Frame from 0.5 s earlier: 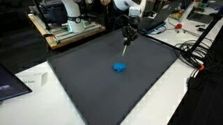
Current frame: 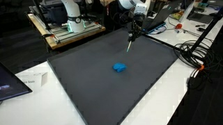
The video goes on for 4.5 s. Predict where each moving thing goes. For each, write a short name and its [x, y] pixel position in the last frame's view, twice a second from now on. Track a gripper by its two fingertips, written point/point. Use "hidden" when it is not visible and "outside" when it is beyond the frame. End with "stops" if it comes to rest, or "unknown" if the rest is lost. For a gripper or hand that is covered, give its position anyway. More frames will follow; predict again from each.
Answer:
thin stick with teal tip: [129, 46] [134, 48] [140, 51] [139, 53] [136, 55] [134, 57] [132, 60] [137, 58] [129, 52] [122, 47]
gripper: [132, 40]/[133, 41] [140, 39]/[141, 40] [144, 44]/[144, 45] [143, 49]/[143, 50] [141, 51]/[141, 52] [138, 52]/[139, 53] [134, 56]/[136, 56] [139, 53]/[141, 53] [132, 46]/[134, 46] [120, 41]/[121, 40]

